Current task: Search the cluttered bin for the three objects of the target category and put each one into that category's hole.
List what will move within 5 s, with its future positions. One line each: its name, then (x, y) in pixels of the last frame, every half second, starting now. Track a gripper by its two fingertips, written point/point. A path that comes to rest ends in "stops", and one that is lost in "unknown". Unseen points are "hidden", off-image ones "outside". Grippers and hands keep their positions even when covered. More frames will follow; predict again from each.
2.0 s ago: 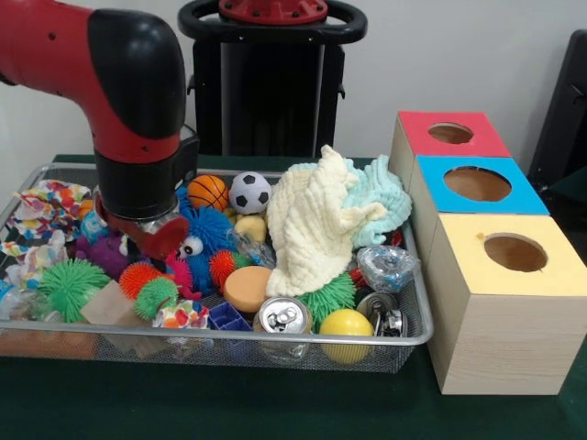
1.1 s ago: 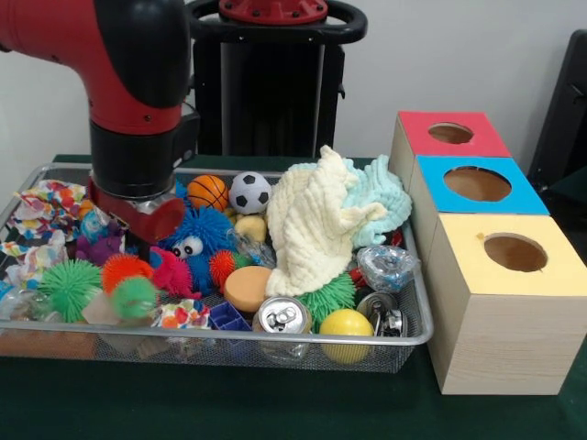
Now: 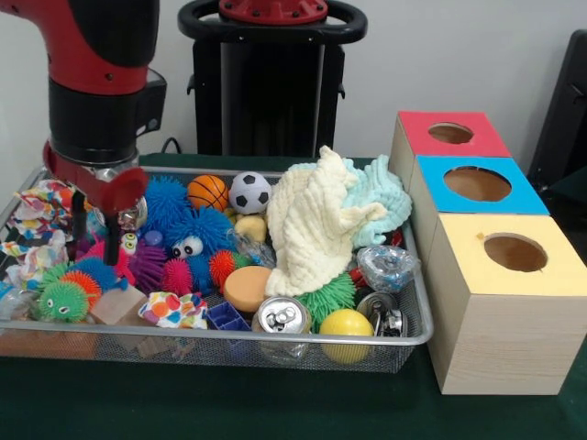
multicolored spiky caterpillar toy: (84, 280) (84, 280) (84, 280) (84, 280) (84, 280) (84, 280) (84, 280) (88, 276) (105, 259) (109, 263) (167, 279)
purple monster toy: (127, 259) (127, 259) (127, 259) (127, 259) (127, 259) (127, 259) (127, 259) (128, 260) (130, 262) (126, 261) (140, 244)
crushed silver can: (120, 207) (120, 207) (120, 207) (120, 207) (120, 207) (120, 207) (120, 207) (120, 207) hidden hidden (125, 187)
gripper: (104, 259)/(78, 240) outside outside outside (21, 183)/outside (30, 213)/(7, 192) (63, 234)/(41, 214) (107, 255)/(84, 237) (121, 276)/(101, 258) (113, 266)/(95, 248) (167, 251)/(151, 233)

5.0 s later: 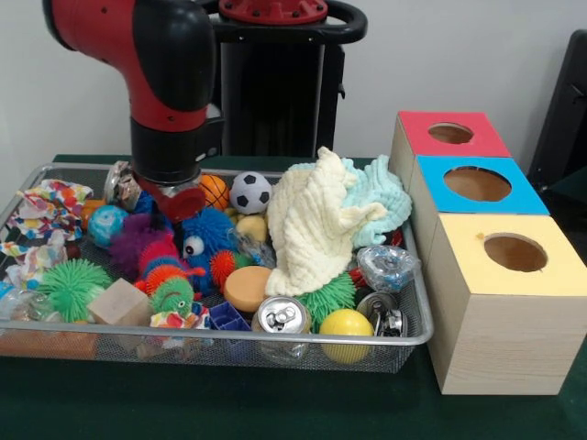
purple monster toy: (140, 244) (155, 241) (163, 242) (114, 252) stops
small soccer ball: (250, 192) (252, 192) (252, 192) (249, 191) (249, 192) (249, 193) (230, 198) stops
small orange basketball: (208, 195) (210, 195) (210, 195) (207, 195) (207, 195) (206, 195) (187, 190) (186, 202) stops
blue spiky monster toy: (206, 246) (212, 247) (216, 247) (223, 240) (210, 246) (209, 247) (204, 247) stops
blue spiky ball: (160, 201) (161, 200) (164, 199) (161, 205) (161, 205) (161, 205) (150, 205) (145, 204) (142, 206) stops
crushed silver can: (125, 187) (125, 191) (125, 191) (120, 190) (120, 190) (120, 190) (109, 189) (100, 189) (83, 191) (76, 191) (100, 193)
blue globe ball: (109, 226) (107, 231) (108, 230) (101, 229) (101, 229) (101, 229) (99, 230) (97, 231) (88, 233) stops
gripper: (167, 251)/(151, 233) (197, 254)/(183, 236) (209, 254)/(197, 235) (265, 243)/(253, 224) (266, 239)/(257, 220) (234, 226)/(224, 206) (150, 212)/(145, 192) (130, 221)/(124, 202) (119, 229)/(107, 210) (104, 230)/(89, 211) (72, 222)/(56, 201)

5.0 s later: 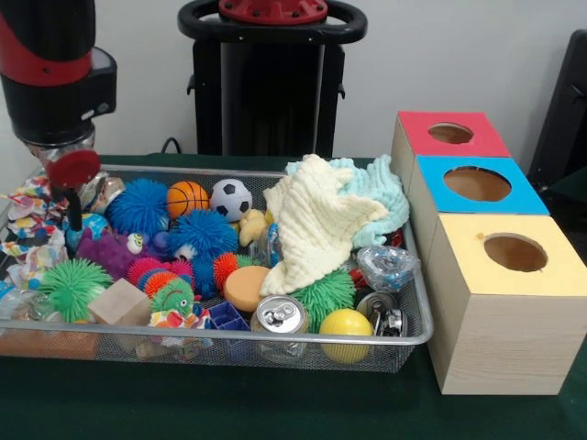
small soccer ball: (230, 199) (230, 199) (230, 199) (230, 199) (230, 199) (230, 199) (230, 199) (229, 201) (221, 207) (218, 209) (205, 213)
small orange basketball: (187, 202) (187, 202) (187, 202) (187, 202) (187, 202) (187, 202) (187, 202) (185, 202) (175, 203) (172, 203) (159, 205)
blue spiky monster toy: (203, 246) (203, 246) (203, 246) (203, 246) (203, 246) (203, 246) (203, 246) (203, 246) (201, 246) (199, 247) (191, 250)
gripper: (71, 222)/(55, 201) (69, 199)/(52, 179) (147, 192)/(124, 174) (201, 223)/(177, 208) (260, 218)/(234, 207) (282, 192)/(256, 184) (286, 190)/(259, 184) (267, 191)/(241, 185) (238, 217)/(212, 209) (236, 220)/(210, 212) (227, 221)/(202, 213)

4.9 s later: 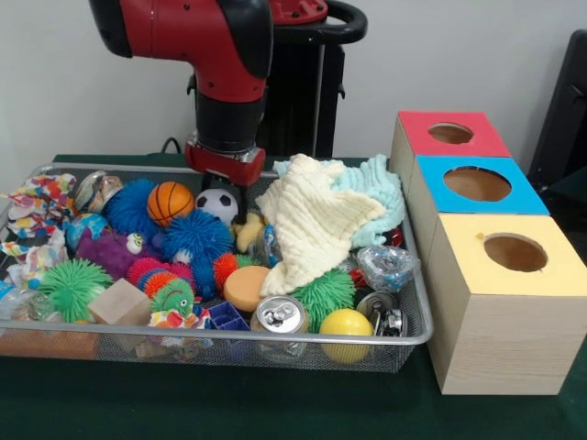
purple monster toy: (112, 253) (94, 258) (89, 259) (89, 258) (94, 258) (98, 257) stops
small soccer ball: (216, 210) (161, 227) (149, 236) (146, 230) (113, 235) (74, 246) (76, 254) (118, 259) stops
small orange basketball: (171, 203) (114, 210) (100, 216) (99, 211) (105, 206) stops
blue spiky monster toy: (198, 247) (162, 263) (157, 269) (158, 269) (161, 262) (166, 258) (169, 255) stops
blue spiky ball: (134, 208) (136, 210) (134, 212) (136, 213) (146, 211) (151, 210) stops
gripper: (233, 219)/(207, 211) (186, 245)/(162, 236) (171, 257)/(146, 249) (175, 253)/(149, 245) (165, 234)/(138, 226) (157, 230)/(128, 222) (164, 218)/(135, 210) (219, 190)/(187, 184) (254, 197)/(224, 192) (272, 212)/(243, 209) (273, 219)/(244, 215)

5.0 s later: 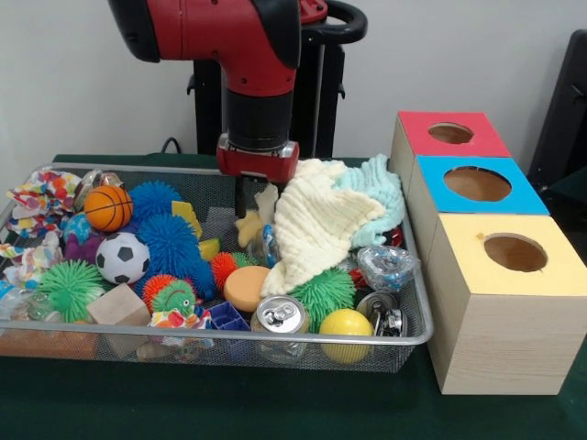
pale yellow cloth: (315, 225) (304, 225) (300, 225) (299, 225) (299, 225) (300, 222) (301, 220) (301, 220) (300, 222) (296, 228) (290, 232)
light blue cloth: (356, 200) (341, 203) (337, 204) (335, 204) (335, 204) (334, 204) (333, 203) (333, 203) (333, 203) (328, 206) (319, 210)
tan animal toy: (250, 229) (236, 232) (234, 233) (233, 233) (235, 233) (237, 233) (238, 233) (238, 233) (238, 233) (234, 237) (228, 240)
gripper: (272, 219)/(244, 216) (244, 228)/(215, 223) (238, 230)/(209, 224) (235, 229)/(206, 223) (238, 220)/(209, 212) (267, 189)/(238, 179) (283, 182)/(255, 172) (280, 184)/(253, 174) (288, 187)/(261, 176) (273, 206)/(248, 195) (248, 241)/(223, 229)

